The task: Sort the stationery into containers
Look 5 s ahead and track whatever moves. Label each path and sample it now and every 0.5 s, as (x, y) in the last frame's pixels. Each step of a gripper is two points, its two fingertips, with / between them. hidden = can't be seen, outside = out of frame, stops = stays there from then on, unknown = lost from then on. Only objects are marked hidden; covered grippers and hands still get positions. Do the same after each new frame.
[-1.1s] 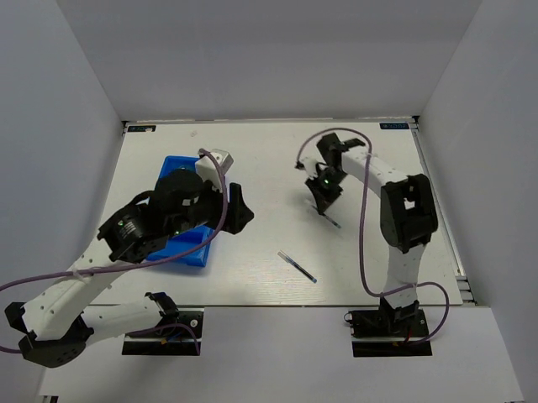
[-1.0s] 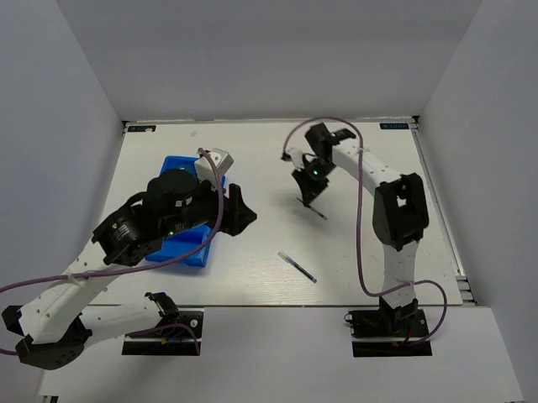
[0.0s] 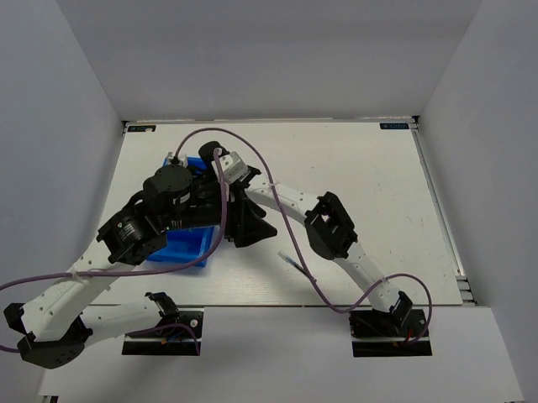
blue pen: (298, 267) (298, 267) (298, 267) (298, 267) (298, 267) (298, 267) (298, 267) (288, 265) (280, 264) hidden hidden
robot's left gripper: (267, 214)/(277, 230) (261, 221)/(271, 237) (261, 228)/(261, 228) (252, 241)/(258, 251) (281, 263)/(282, 280) (294, 262)/(291, 275) (306, 262)/(303, 274) (304, 269)/(304, 272) (285, 247)/(285, 248) (212, 211)/(212, 212) (184, 221)/(185, 222)
robot's right gripper: (170, 214)/(170, 214) (171, 234)/(171, 232) (180, 225)/(180, 225) (257, 182)/(262, 176) (333, 213)/(333, 213) (352, 207)/(356, 205) (359, 204)/(363, 202) (362, 203)/(366, 202) (364, 204)/(371, 203) stops

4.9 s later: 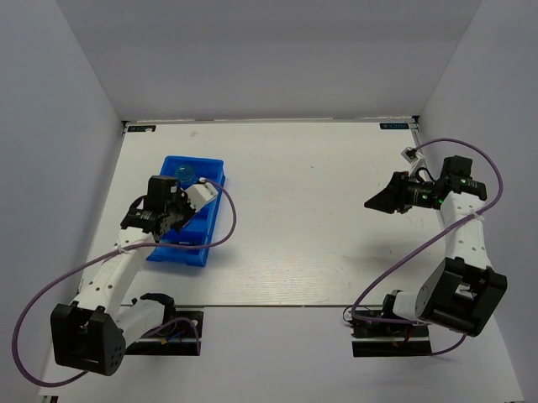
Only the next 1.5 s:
robot's left gripper: (185, 214)/(186, 215) (188, 228)/(189, 230) (178, 209)/(198, 226) (233, 191)/(253, 204)
robot's right gripper: (365, 203)/(371, 202) (366, 204)/(371, 203) (364, 205)/(372, 204) (371, 206)/(392, 205)

